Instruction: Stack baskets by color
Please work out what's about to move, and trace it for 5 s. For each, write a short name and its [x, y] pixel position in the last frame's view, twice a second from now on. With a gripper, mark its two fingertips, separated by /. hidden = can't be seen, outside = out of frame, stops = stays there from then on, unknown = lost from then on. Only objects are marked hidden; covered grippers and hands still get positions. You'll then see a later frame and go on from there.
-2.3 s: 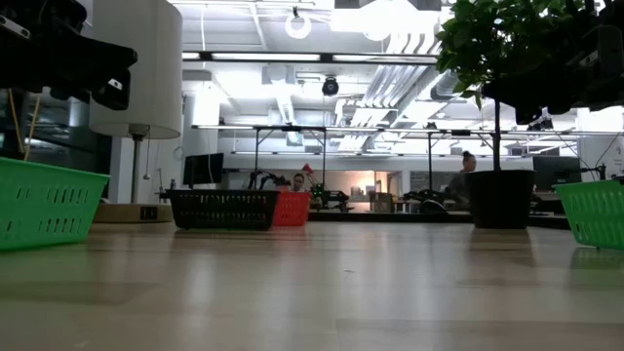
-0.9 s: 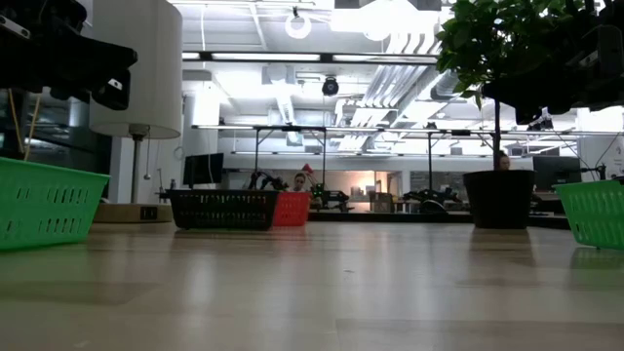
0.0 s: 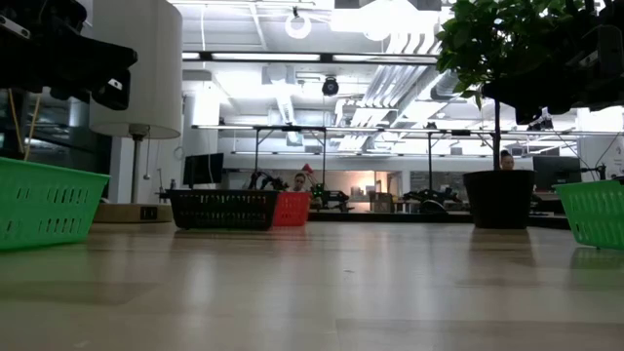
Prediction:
green plastic basket: hidden hidden hidden hidden hidden hidden hidden hidden hidden [235, 178] [238, 100]
robot's left gripper: [134, 56]/[134, 56] [137, 32]/[137, 32] [138, 22]/[138, 22] [140, 24]/[140, 24] [183, 60]/[177, 51] [199, 113]/[192, 123] [188, 167]/[174, 179] [193, 191]/[179, 202] [190, 198]/[183, 203] [192, 185]/[192, 185] [221, 96]/[221, 96]
robot's right gripper: [481, 92]/[481, 92] [497, 13]/[497, 14] outside/[476, 4] [507, 3]/[484, 29] outside/[489, 27] [509, 4]/[485, 29] [506, 7]/[482, 30] [505, 8]/[482, 31] [505, 8]/[482, 30] [505, 8]/[482, 31] outside/[471, 17]

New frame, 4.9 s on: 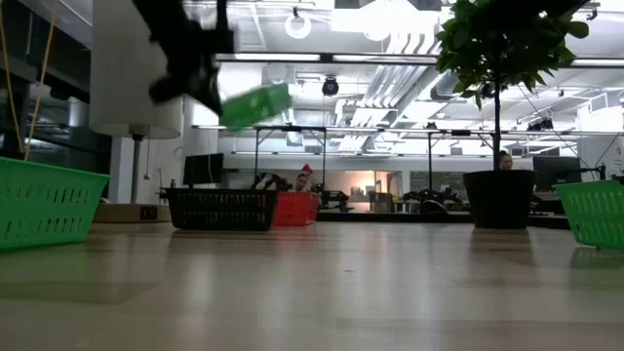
green plastic basket: [255, 106] [128, 60] [80, 78] [52, 112] [47, 140] [47, 165] [47, 191] stops
robot's left gripper: [219, 112]/[219, 112] [74, 20]/[74, 20] outside outside outside outside outside outside outside outside outside
robot's right gripper: outside/[473, 21] outside/[466, 10] outside/[462, 14] outside/[460, 16] outside/[460, 16] outside/[460, 16] outside/[459, 16] outside/[459, 16] outside/[459, 16] outside/[452, 16] [475, 30]/[463, 47]

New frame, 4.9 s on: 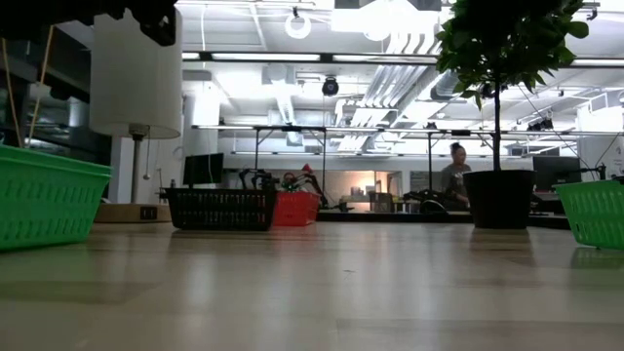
green plastic basket: [598, 213] [598, 213] [598, 213] [598, 213] [598, 213] [596, 210] [514, 134] [389, 47] [337, 28] [308, 36] [179, 52]
robot's right gripper: [465, 8]/[452, 26] [593, 128]/[587, 140] outside outside outside outside [511, 81]/[511, 81] [385, 43]/[385, 43] outside [349, 14]/[349, 14] [203, 32]/[203, 32]

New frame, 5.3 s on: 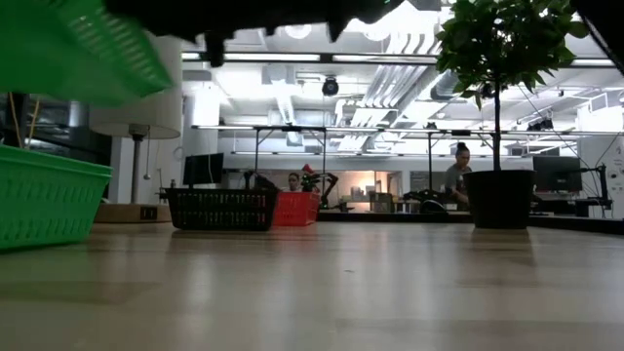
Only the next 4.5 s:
green plastic basket: [70, 51] [66, 79] [61, 107] [56, 151] [53, 176] stops
robot's left gripper: outside outside outside outside outside outside outside outside outside [199, 17]/outside
robot's right gripper: [103, 3]/[103, 3] [56, 55]/[56, 55] [79, 80]/[79, 80] [83, 87]/[87, 90] [128, 74]/[140, 89] [321, 185]/[309, 188] [332, 105]/[330, 118] [338, 37]/[339, 56] stops

